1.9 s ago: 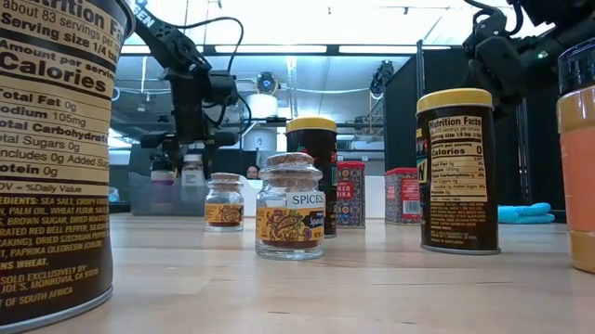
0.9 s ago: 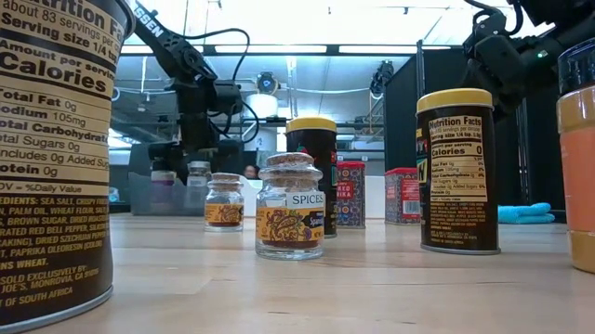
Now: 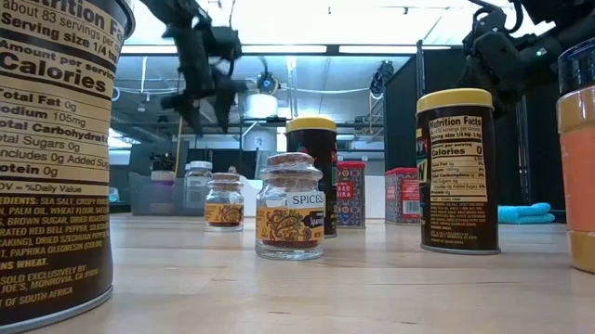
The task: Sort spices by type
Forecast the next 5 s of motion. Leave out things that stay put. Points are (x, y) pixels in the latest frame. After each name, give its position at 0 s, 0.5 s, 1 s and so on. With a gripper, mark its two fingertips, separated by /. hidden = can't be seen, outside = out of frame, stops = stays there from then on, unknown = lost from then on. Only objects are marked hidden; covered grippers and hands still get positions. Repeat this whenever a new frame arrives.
red paprika tin: (403, 196) (403, 196) (403, 196) (403, 196) (402, 196) (400, 196) (399, 196) (400, 196) (398, 195) (352, 135) (332, 117)
robot's left gripper: (201, 138)/(224, 134) (235, 56)/(251, 37) (233, 24)/outside outside outside stops
robot's right gripper: (427, 114)/(433, 127) (410, 81)/(422, 92) (397, 83)/(419, 91) (387, 144)/(415, 148) (391, 178)/(420, 176) (383, 180)/(411, 179) (381, 181)/(407, 181) (386, 188)/(407, 187) (387, 185)/(405, 185) (340, 120)/(357, 125) (325, 102)/(342, 109)

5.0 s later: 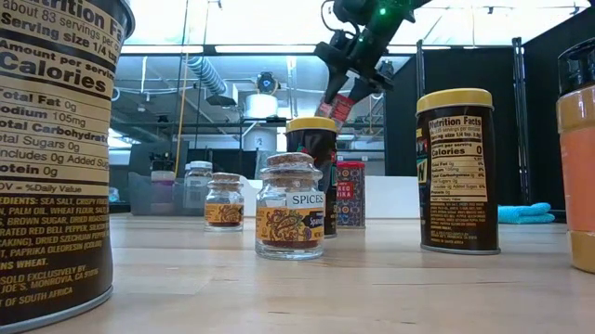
red paprika tin: (332, 117) (323, 135) hidden hidden hidden hidden hidden hidden hidden hidden hidden
robot's right gripper: (325, 102)/(342, 109) (307, 124)/(323, 130) (297, 148)/(312, 149) (300, 162)/(315, 162) (305, 176)/(320, 175) (304, 179)/(321, 178) (293, 161)/(307, 162) (307, 99)/(311, 108) (304, 62)/(300, 77) (333, 106)/(326, 116) (342, 167)/(334, 170)

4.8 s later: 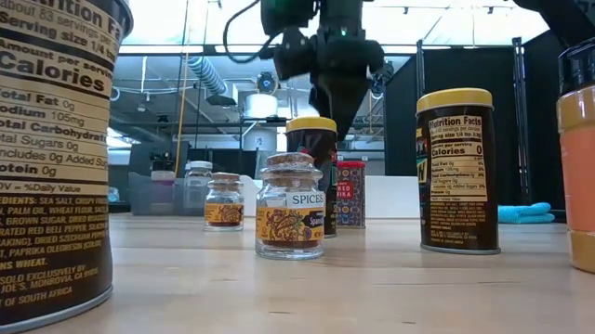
red paprika tin: (345, 195) (346, 195) (348, 195) (353, 192) (353, 167) (337, 147) (289, 114) (280, 107) (294, 114) (297, 116) (297, 119)
robot's right gripper: (338, 144)/(330, 150) (339, 192)/(333, 192) (345, 202)/(340, 200) (351, 197)/(346, 196) (352, 172)/(347, 174) (335, 148)/(335, 152) (281, 112)/(288, 118) (273, 107)/(286, 112) (286, 110)/(302, 113) stops

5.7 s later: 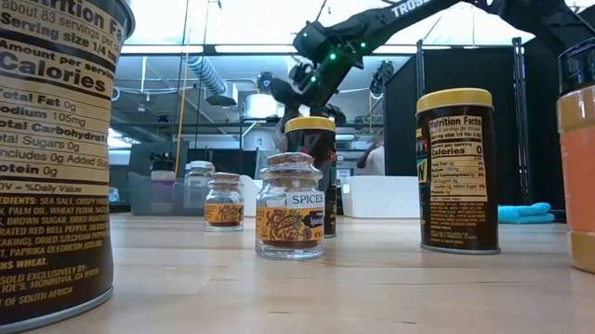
red paprika tin: (291, 136) (282, 157) hidden hidden hidden hidden hidden hidden hidden hidden hidden
robot's right gripper: (281, 130)/(297, 135) (275, 159)/(291, 164) (291, 167)/(308, 169) (290, 167)/(307, 170) (291, 150)/(307, 154) (286, 160)/(302, 164) (286, 184)/(303, 186) (289, 176)/(306, 178) stops

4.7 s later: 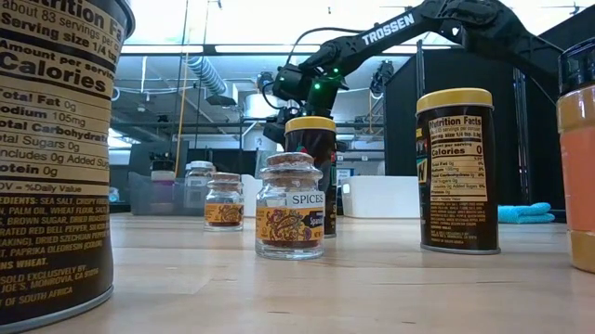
robot's right gripper: (288, 176)/(306, 177) (283, 189)/(301, 191) (282, 190)/(300, 191) (270, 158)/(290, 161) (274, 111)/(281, 116) (235, 99)/(241, 105) (251, 105)/(258, 113) (257, 102)/(262, 112) (353, 49)/(350, 66) outside outside

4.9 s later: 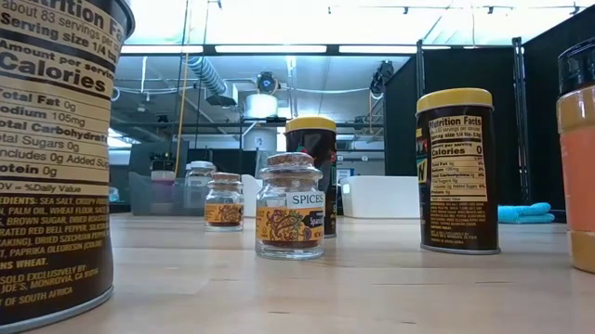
orange spice bottle with black cap: (591, 156) (591, 156) (591, 156) (591, 156) (591, 157) (591, 158) (590, 137) (589, 116) hidden hidden hidden
robot's right gripper: outside outside/(544, 3) outside/(573, 58) outside/(563, 59) outside/(583, 100) outside/(591, 143) outside/(593, 142) outside outside outside outside

